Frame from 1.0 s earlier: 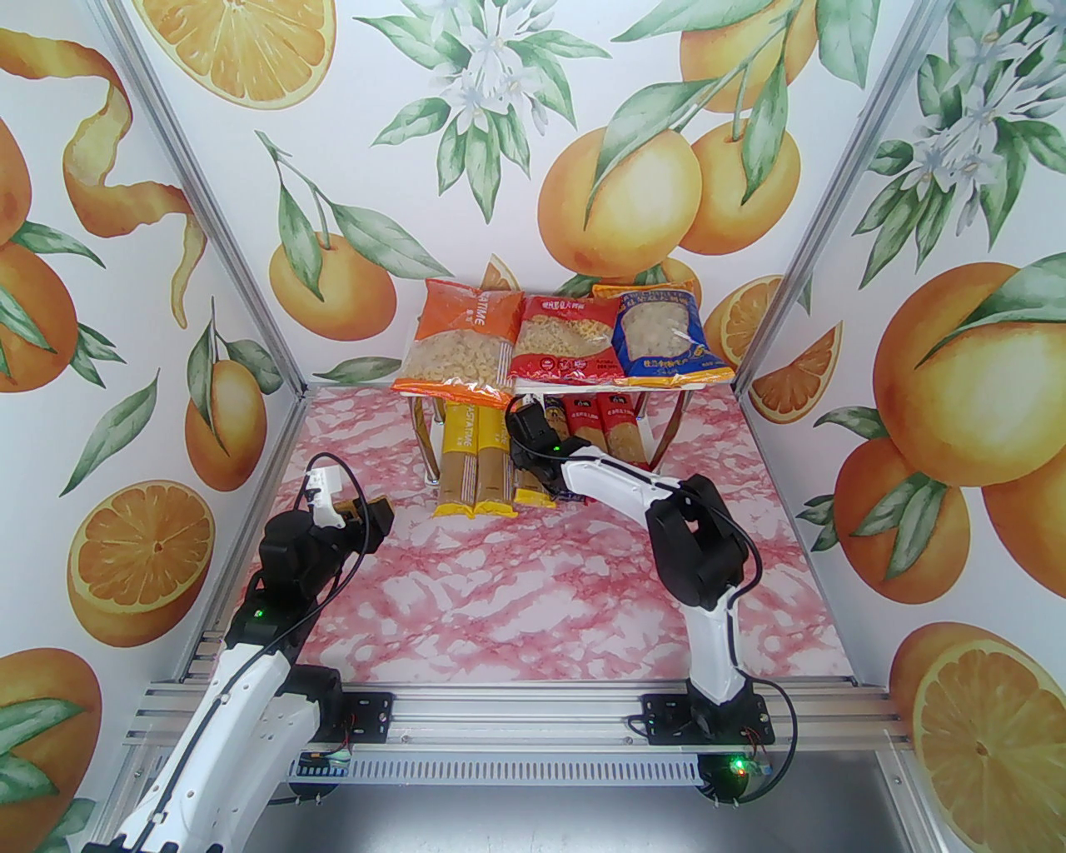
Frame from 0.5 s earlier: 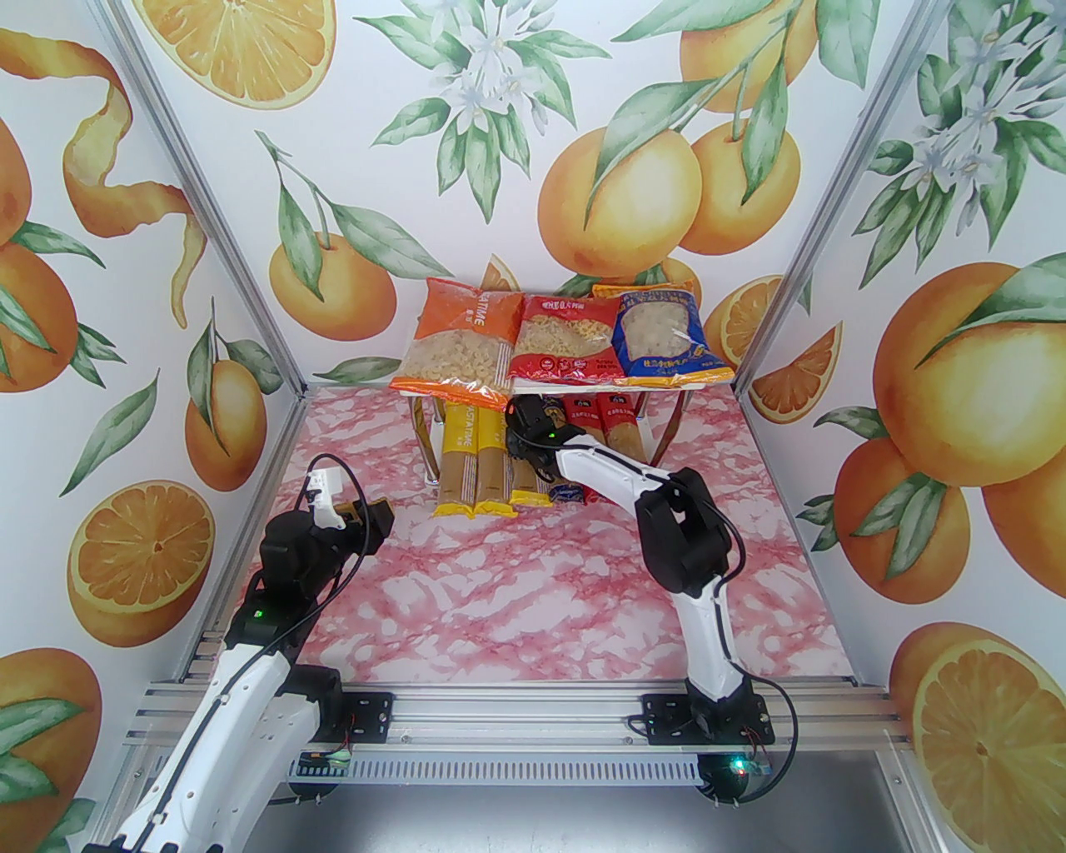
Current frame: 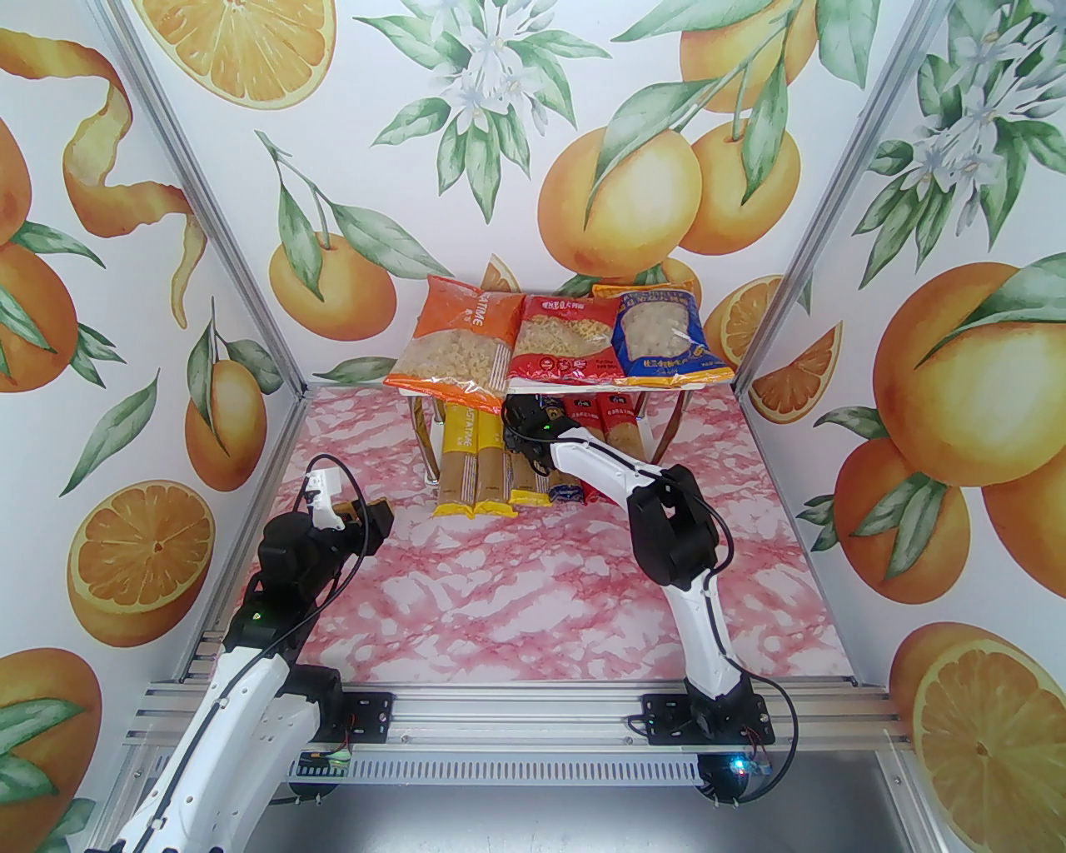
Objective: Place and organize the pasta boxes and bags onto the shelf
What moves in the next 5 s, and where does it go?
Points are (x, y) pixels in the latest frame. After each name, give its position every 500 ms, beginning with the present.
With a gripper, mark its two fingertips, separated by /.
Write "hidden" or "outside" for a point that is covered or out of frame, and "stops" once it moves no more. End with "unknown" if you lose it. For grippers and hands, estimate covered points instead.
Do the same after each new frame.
left gripper: (340, 507)/(381, 500) (340, 507)/(381, 500) (340, 507)/(381, 500) (338, 506)/(381, 499) (335, 505)/(381, 499) (319, 498)/(378, 493) (299, 487)/(368, 478) (304, 487)/(375, 478) (327, 488)/(393, 488) (338, 485)/(401, 490) (340, 483)/(403, 488)
right gripper: (505, 400)/(531, 396) (506, 399)/(533, 396) (514, 403)/(544, 399) (536, 425)/(574, 418) (570, 458)/(618, 451) (642, 482)/(698, 486) (676, 493)/(736, 503) (666, 495)/(725, 503) (673, 494)/(730, 504) (678, 495)/(740, 513) (673, 498)/(744, 523)

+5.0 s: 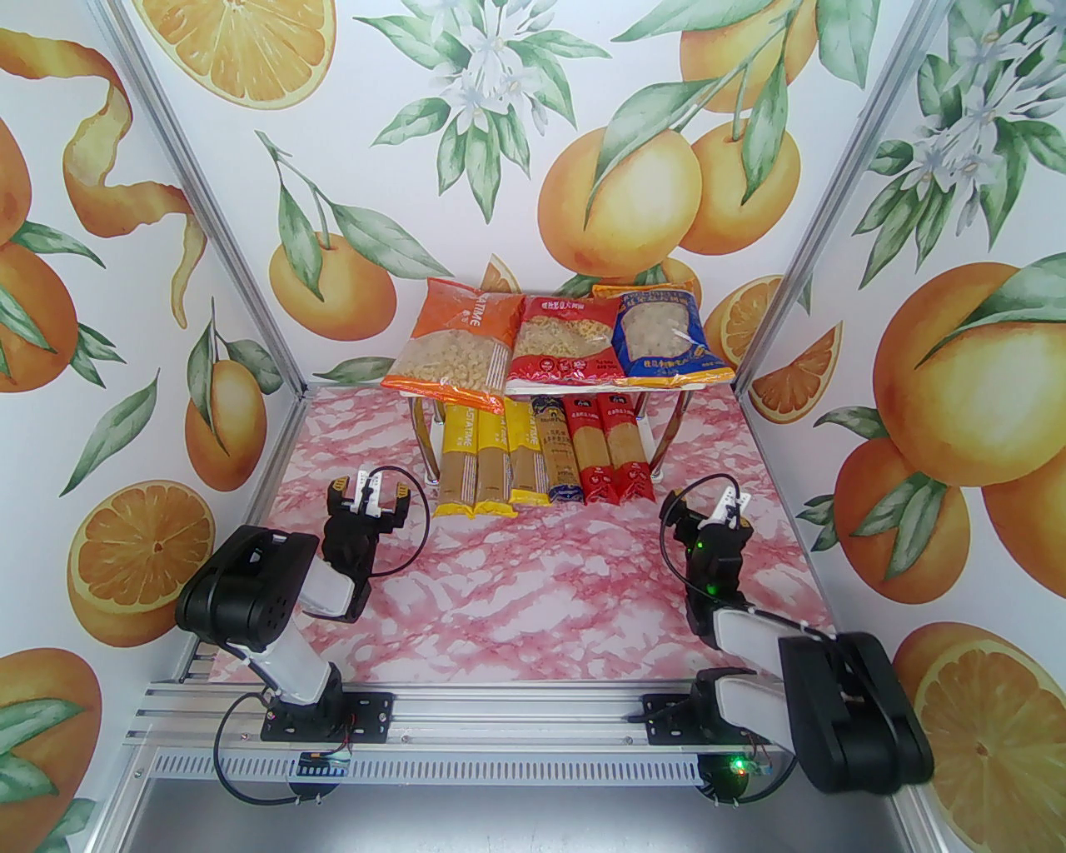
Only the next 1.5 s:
right gripper: (673, 498)/(744, 523) (655, 480)/(723, 497) (645, 471)/(711, 485) (645, 471)/(711, 485)

